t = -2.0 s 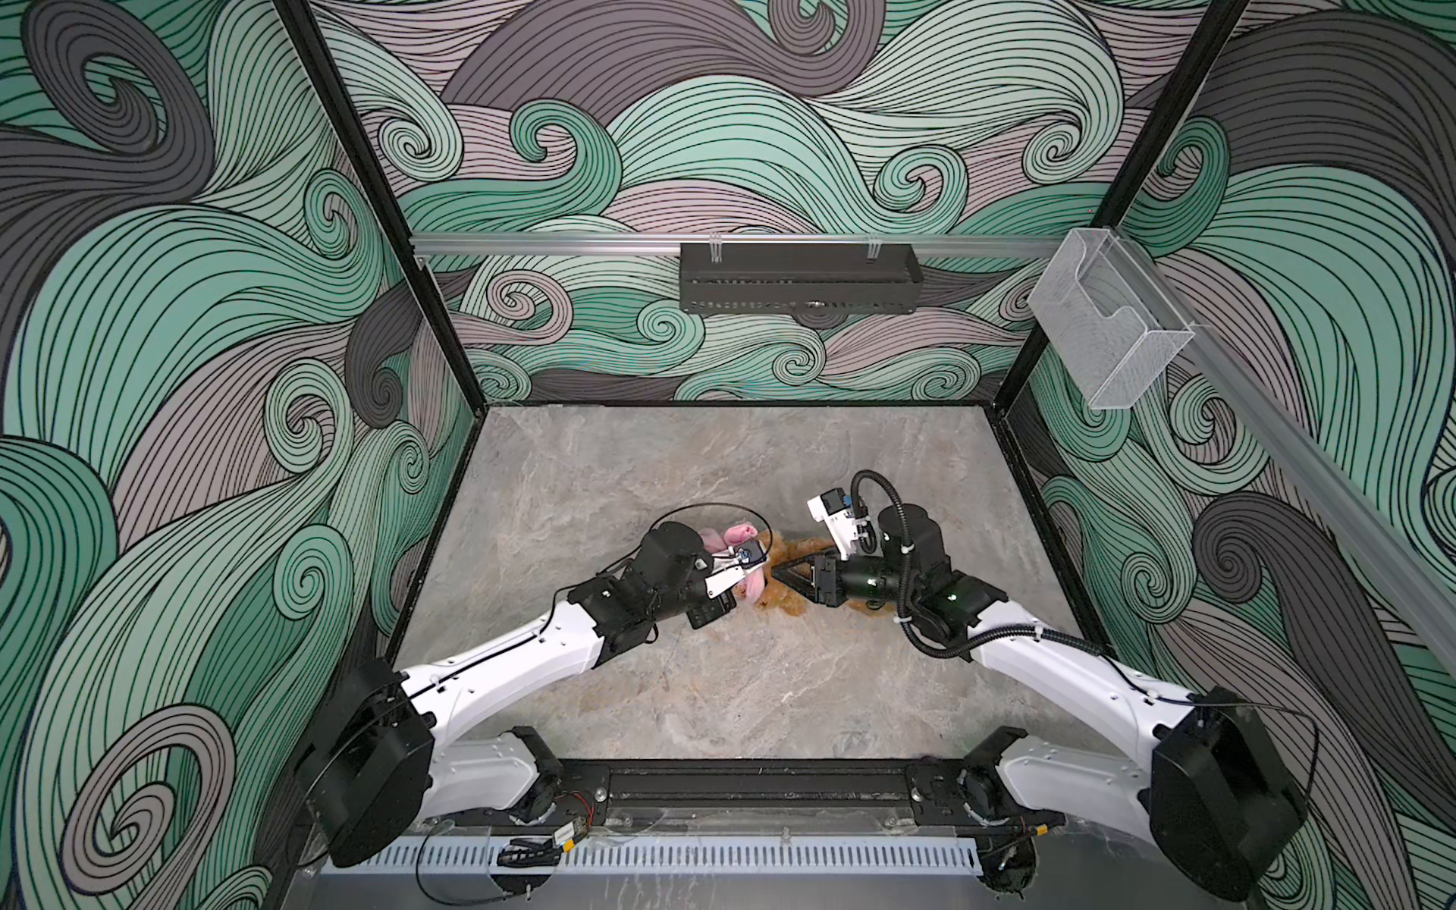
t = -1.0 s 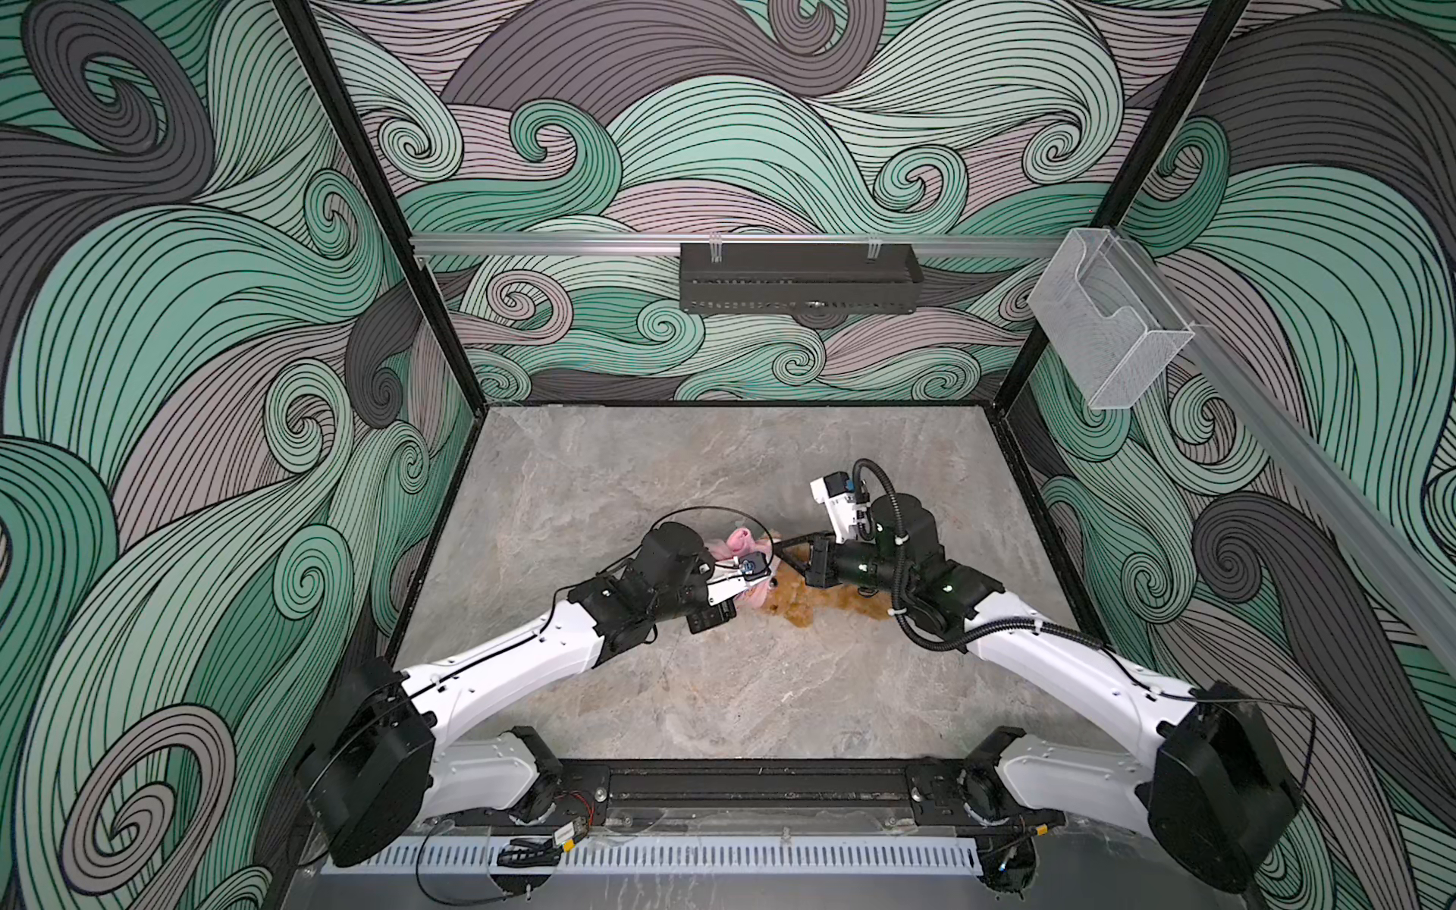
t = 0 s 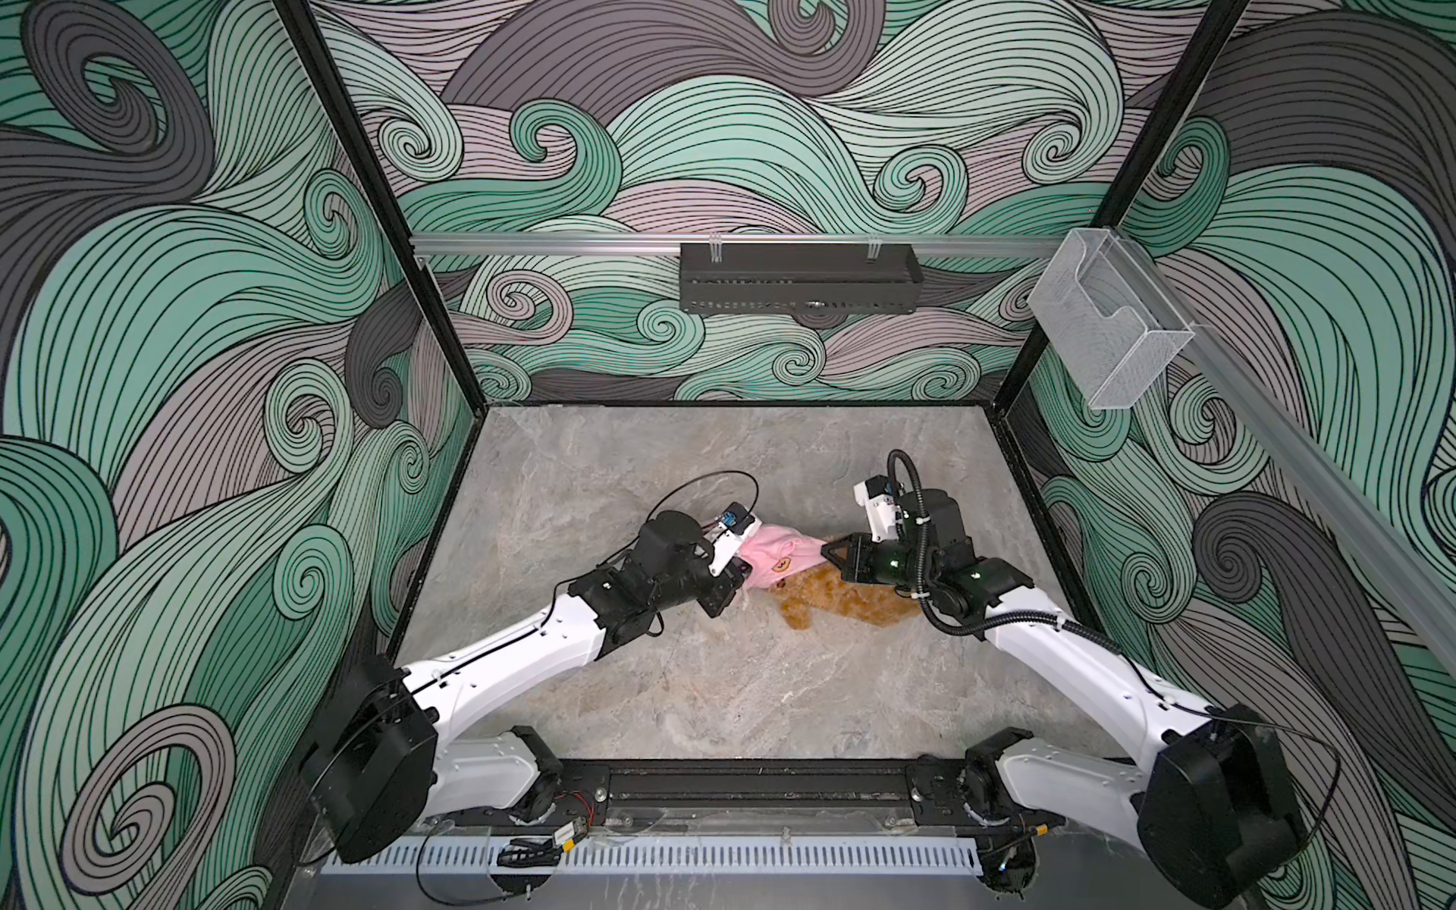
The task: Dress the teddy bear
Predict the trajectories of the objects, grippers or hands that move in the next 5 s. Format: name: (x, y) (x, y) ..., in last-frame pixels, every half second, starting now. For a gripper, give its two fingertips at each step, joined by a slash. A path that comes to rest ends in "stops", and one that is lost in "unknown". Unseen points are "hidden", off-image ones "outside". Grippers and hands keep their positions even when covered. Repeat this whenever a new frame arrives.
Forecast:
brown teddy bear: (819, 578) (801, 569) (777, 541) (776, 538) (776, 535) (782, 530) (786, 526) (783, 531) (787, 540) (798, 547) (805, 554)
small pink hoodie: (776, 555) (737, 553) (737, 555) (742, 554) (744, 551) (758, 549) (765, 549) (747, 552) (745, 554) (756, 561) (770, 562)
robot's right gripper: (827, 550)/(828, 550) (814, 540)/(821, 539) (780, 596)/(788, 589) (768, 577)/(776, 570) (774, 565)/(774, 564) (821, 549)/(821, 549) (831, 543)/(832, 543) (847, 567)/(847, 567) (808, 528)/(821, 524) (778, 530)/(788, 531) (785, 536)/(786, 536)

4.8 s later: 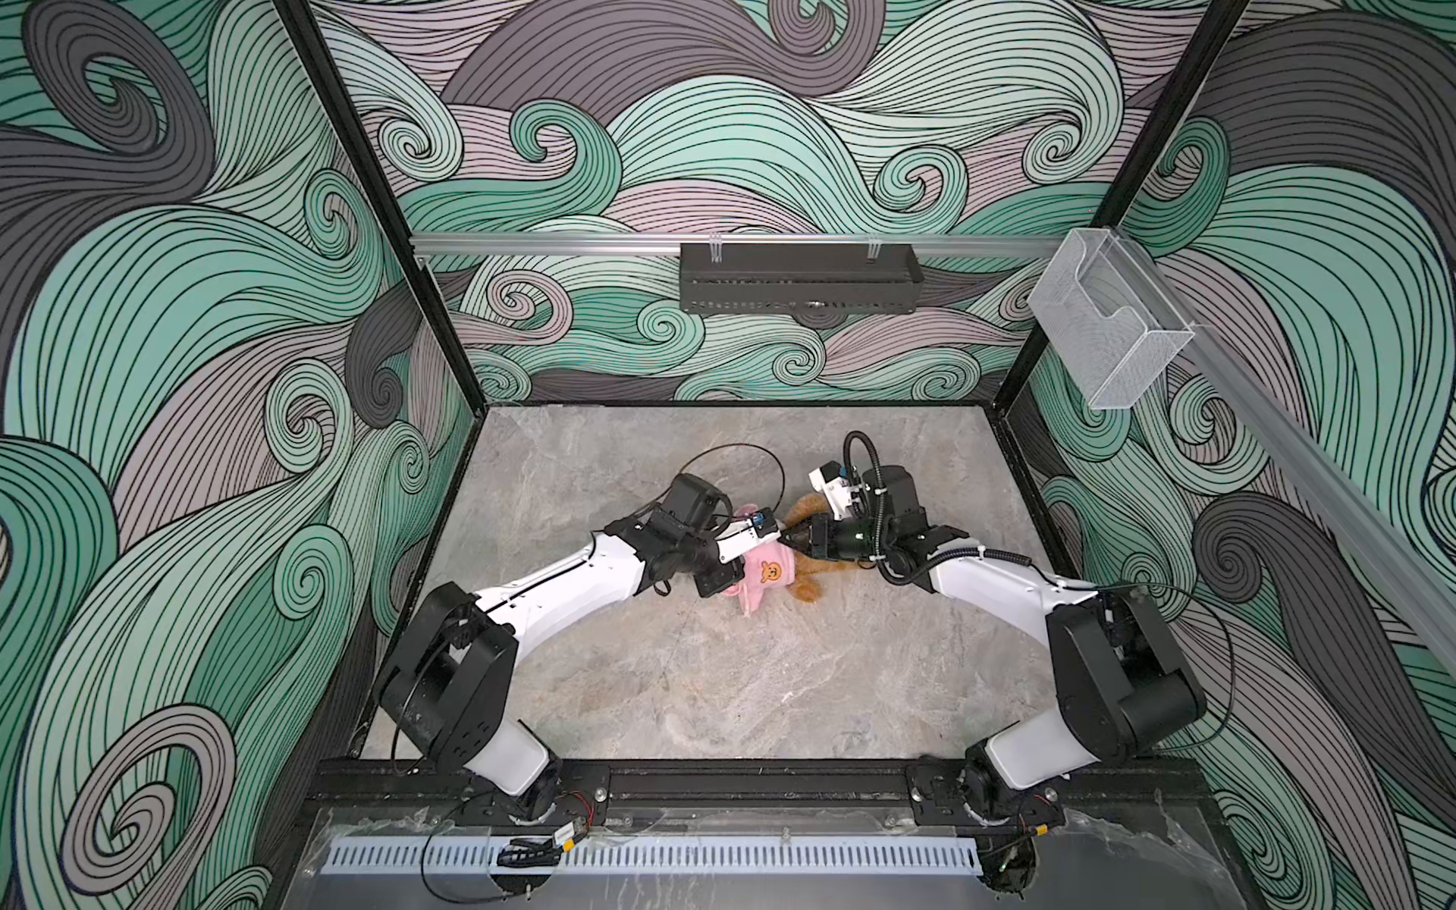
brown teddy bear: (803, 553) (808, 555) (809, 557) (814, 560) (822, 562) (825, 564) (827, 563) (829, 559) (837, 561) (847, 568) (851, 573)
small pink hoodie: (760, 564) (785, 560) (786, 563) (793, 565) (799, 566) (802, 565) (803, 564) stops
robot's left gripper: (746, 563)/(746, 565) (751, 562)/(752, 564) (749, 568)/(750, 569) (753, 571)/(754, 573) (756, 573)/(757, 575) (756, 575)/(757, 577) (762, 565)/(762, 566) (760, 562)/(770, 581) (770, 553)/(782, 566) stops
robot's right gripper: (778, 537)/(785, 539) (828, 536)/(828, 536) (825, 542)/(825, 542) (844, 556)/(845, 557) (848, 557)/(848, 558) (850, 558)/(851, 558) (852, 522)/(860, 523) (862, 577)/(864, 578) (860, 581)/(861, 581) (867, 561)/(876, 562) (826, 518)/(838, 518)

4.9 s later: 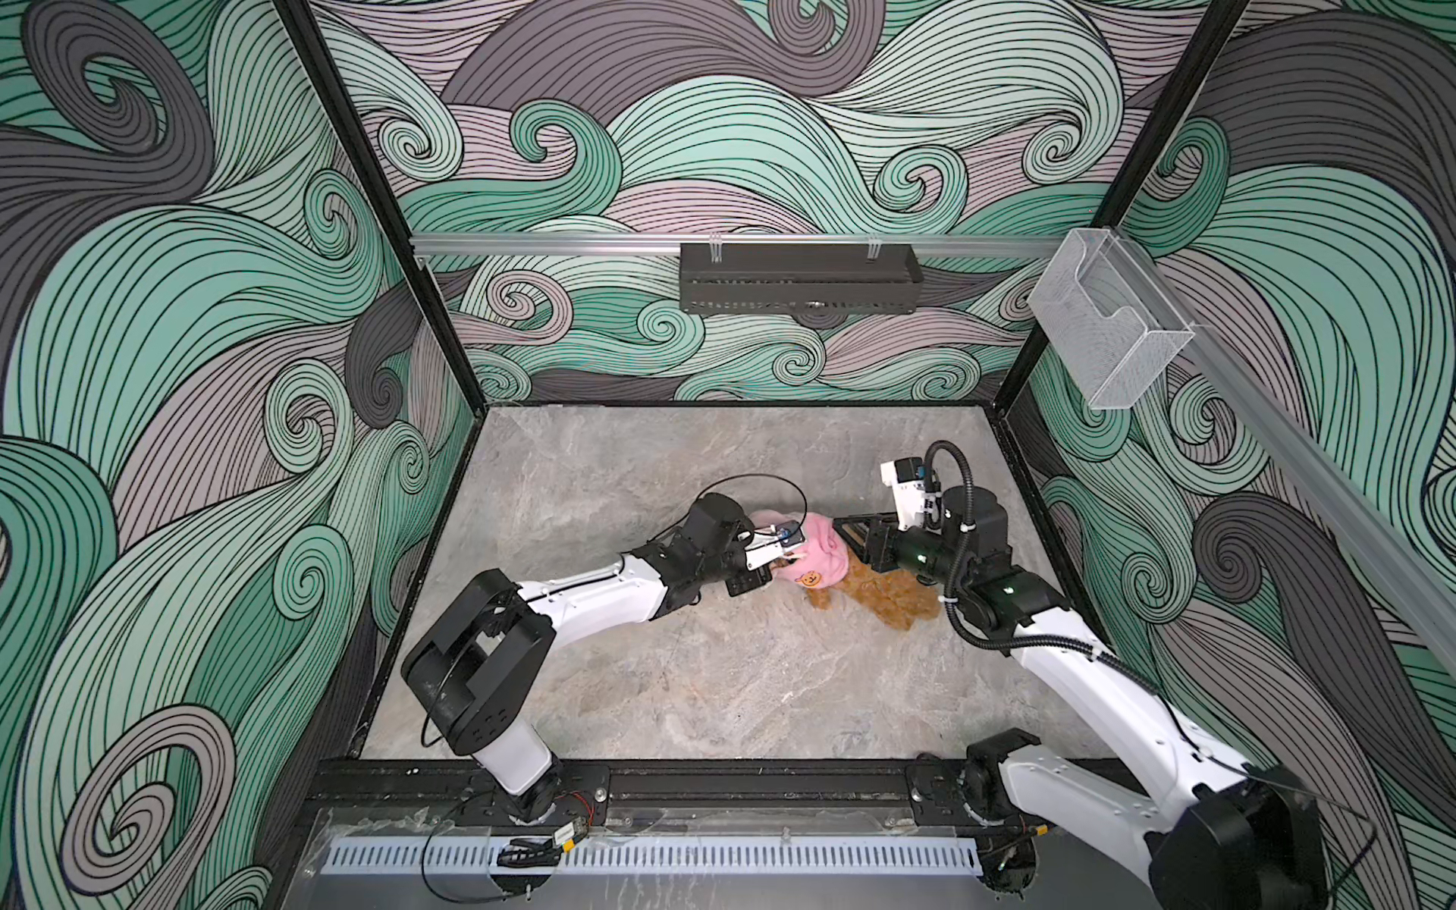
brown teddy bear: (851, 571) (850, 580) (848, 588) (844, 592) (844, 595) (842, 595) (830, 578) (810, 551) (789, 529) (794, 533) (805, 527)
small pink hoodie: (810, 553) (802, 562) (795, 571) (792, 580) (796, 577) (800, 570) (783, 563) (764, 552) (760, 546) (772, 552) (788, 549)
robot's left gripper: (777, 550)/(777, 552) (786, 526)/(787, 529) (774, 583)/(773, 585) (772, 589)/(771, 591) (768, 590)/(767, 591) (775, 579)/(775, 582) (760, 564)/(761, 567) (740, 549)/(742, 550) stops
robot's right gripper: (835, 522)/(848, 521) (811, 498)/(824, 499) (815, 552)/(825, 553) (808, 546)/(820, 547) (815, 557)/(816, 557) (865, 541)/(866, 541) (858, 532)/(861, 532) (836, 507)/(855, 498) (809, 581)/(819, 576) (791, 572)/(800, 568) (846, 548)/(847, 548)

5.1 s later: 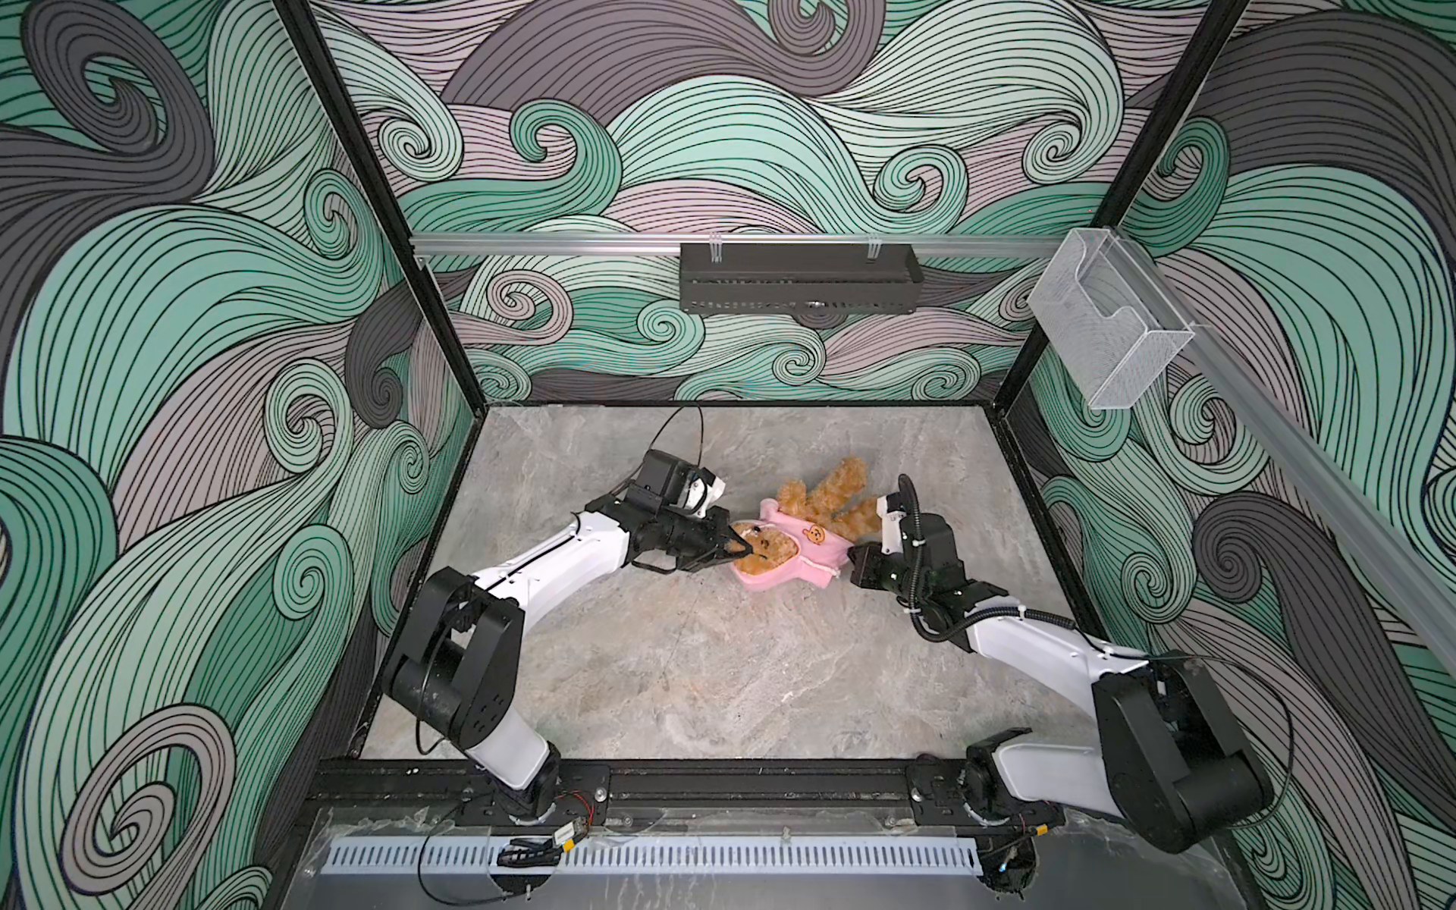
brown teddy bear: (808, 526) (784, 524) (771, 507) (780, 503) (794, 489) (781, 506) (782, 504) (784, 499) (793, 502) (805, 510) (817, 519)
small pink hoodie: (792, 548) (767, 546) (760, 535) (773, 532) (789, 516) (778, 526) (779, 524) (782, 516) (793, 516) (806, 523) (819, 530)
robot's left gripper: (746, 552)/(747, 551) (738, 545)/(739, 544) (740, 530)/(741, 529) (757, 526)/(758, 525) (764, 525)/(765, 524) (762, 514)/(763, 512) (760, 510)/(761, 508) (764, 501)/(764, 500) (767, 499)/(767, 497) (770, 501)/(771, 500) (787, 515)/(788, 514)
robot's right gripper: (853, 551)/(854, 552) (841, 551)/(859, 550) (758, 594)/(775, 583) (746, 565)/(764, 563) (777, 558)/(778, 558) (810, 569)/(814, 569) (789, 583)/(805, 579) (745, 550)/(766, 546) (775, 540)/(776, 540) (809, 548)/(817, 548) (867, 525)/(885, 522)

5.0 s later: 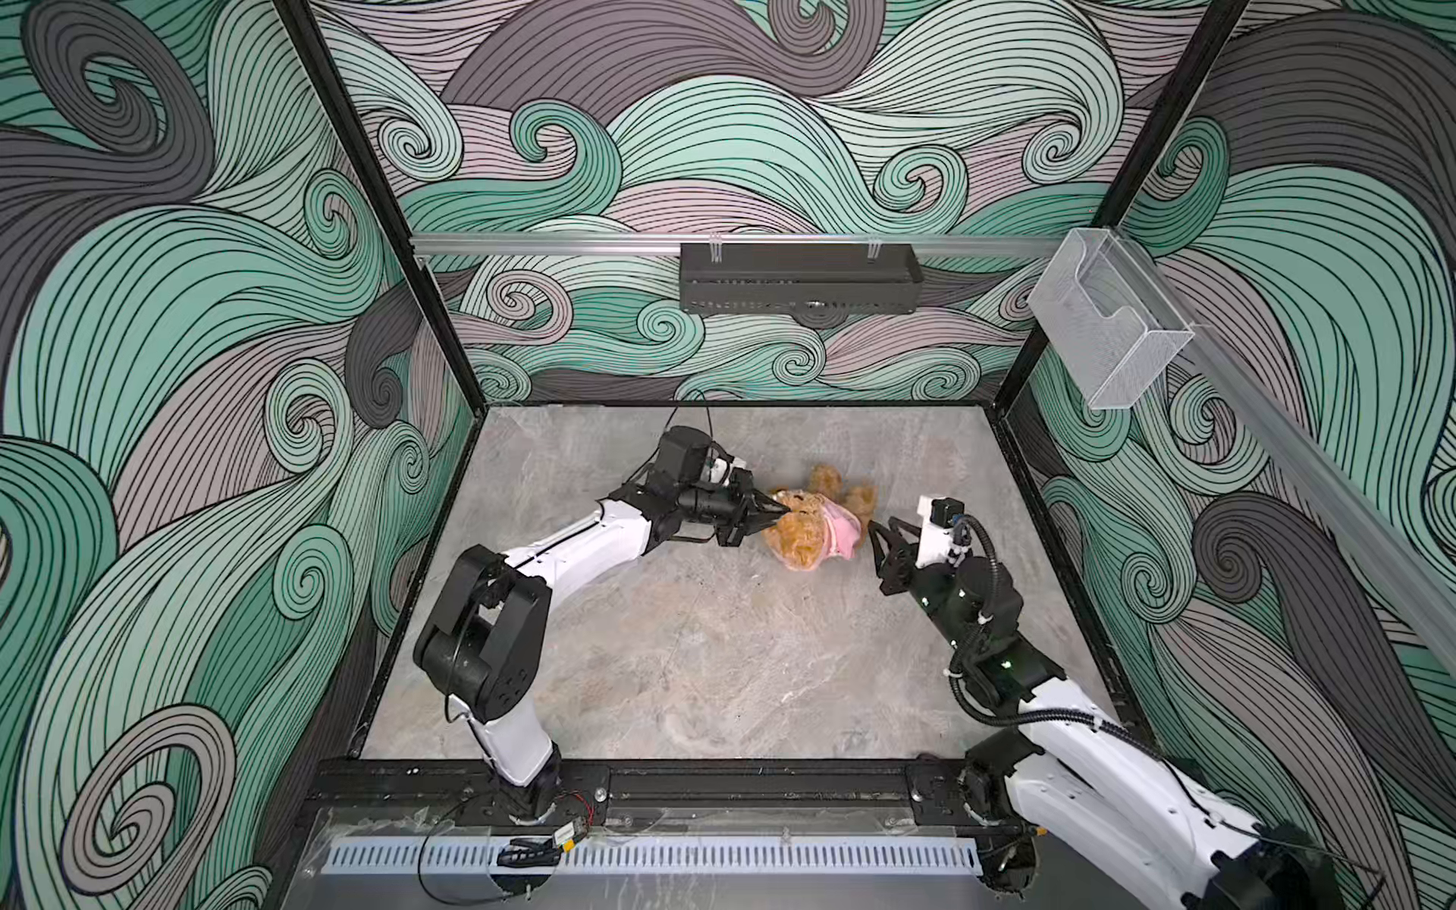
robot's left gripper: (787, 515)/(788, 514) (744, 565)/(764, 547) (752, 563)/(779, 535) (753, 548)/(788, 529) (726, 539)/(759, 520) (741, 525)/(768, 504) (757, 536)/(775, 520) (761, 534)/(764, 532) stops
robot's right gripper: (867, 525)/(885, 522) (834, 551)/(843, 551) (826, 563)/(834, 563) (825, 565)/(832, 565) (826, 568)/(832, 568) (825, 567)/(832, 566) (823, 569)/(829, 568) (842, 553)/(858, 552) (828, 525)/(836, 525) (809, 532)/(816, 532) (816, 519)/(816, 519)

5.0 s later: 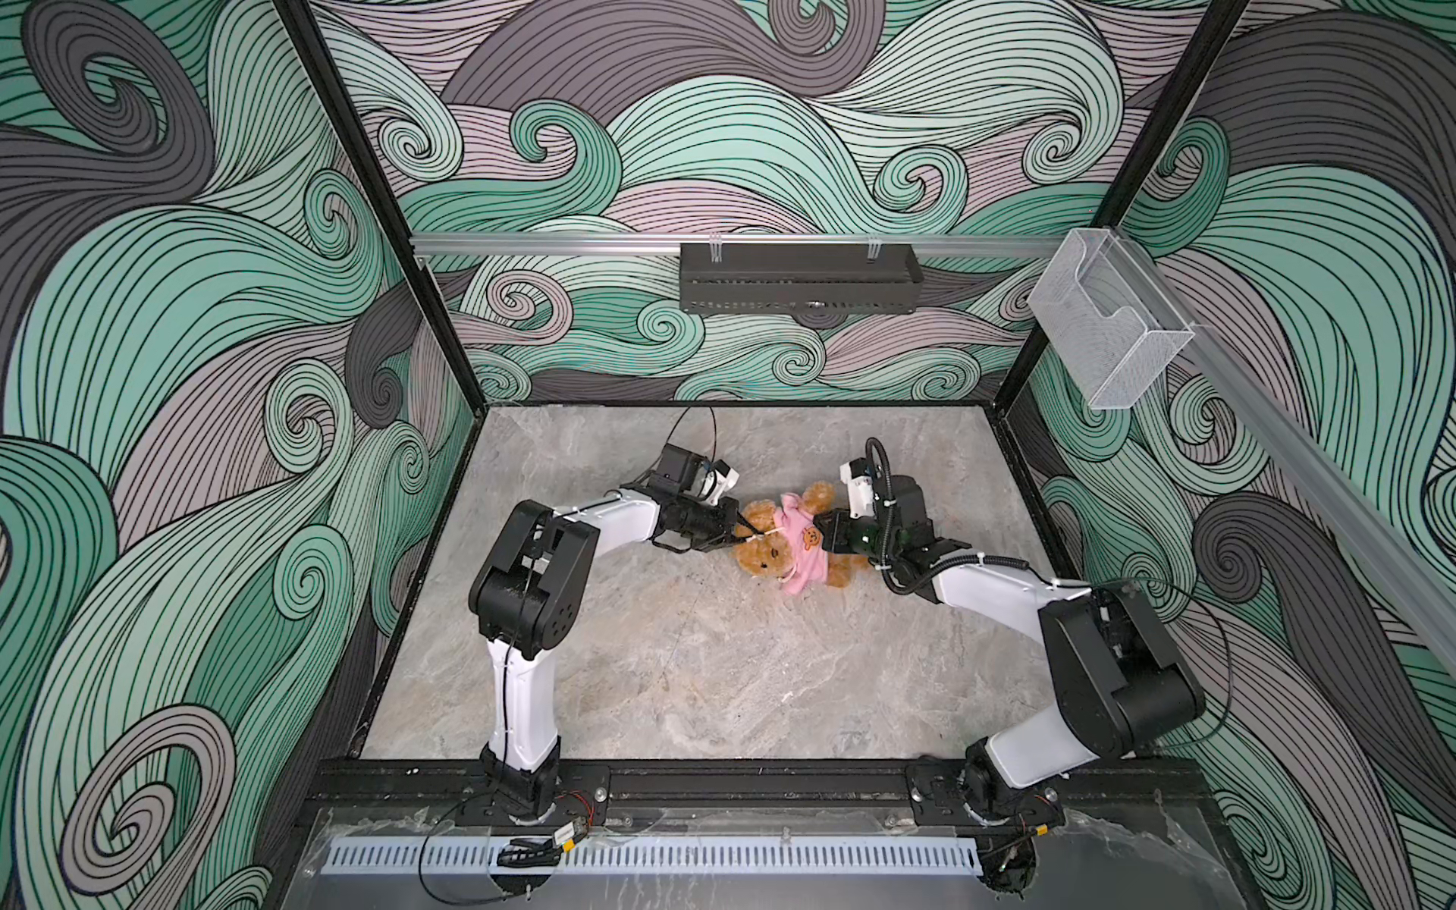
brown teddy bear: (817, 541) (821, 551) (819, 554) (816, 558) (803, 553) (783, 506) (779, 473) (786, 469) (791, 461) stops
small pink hoodie: (798, 544) (814, 544) (816, 545) (818, 547) (801, 546) (781, 503) (778, 473) (786, 469) stops
robot's left gripper: (757, 540)/(758, 539) (756, 543)/(758, 543) (751, 548)/(752, 548) (744, 550)/(746, 550) (734, 551)/(736, 550) (707, 503)/(708, 500) (716, 476)/(716, 474) (725, 474)/(725, 472) (726, 474)/(726, 471) (734, 485)/(735, 483) (737, 505)/(738, 503)
robot's right gripper: (816, 518)/(817, 518) (855, 511)/(856, 511) (879, 519)/(880, 519) (873, 520)/(873, 520) (856, 516)/(868, 517) (813, 556)/(825, 546) (771, 562)/(783, 551) (775, 517)/(790, 508) (793, 499)/(805, 493) (805, 489)/(811, 486) (831, 488)/(832, 488)

